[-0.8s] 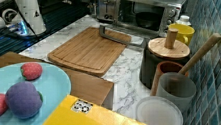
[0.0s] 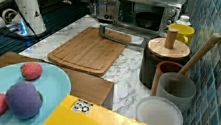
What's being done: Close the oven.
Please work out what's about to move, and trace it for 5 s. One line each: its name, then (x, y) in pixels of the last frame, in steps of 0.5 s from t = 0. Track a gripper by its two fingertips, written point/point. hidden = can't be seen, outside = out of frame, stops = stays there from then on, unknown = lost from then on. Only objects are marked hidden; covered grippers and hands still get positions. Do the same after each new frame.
glass toaster oven door: (129, 33) (129, 33) (129, 33) (129, 33) (129, 33) (129, 33) (129, 33) (129, 32) (130, 30) (132, 25) (134, 21)
black robot gripper: outside (114, 14)/(111, 12) (113, 24)/(109, 21) (111, 34)/(106, 31) (113, 37)/(107, 34) (116, 35)/(111, 32) (117, 35)/(112, 32) (118, 35)/(112, 32) (119, 31)/(114, 29) (122, 23)/(118, 21) outside

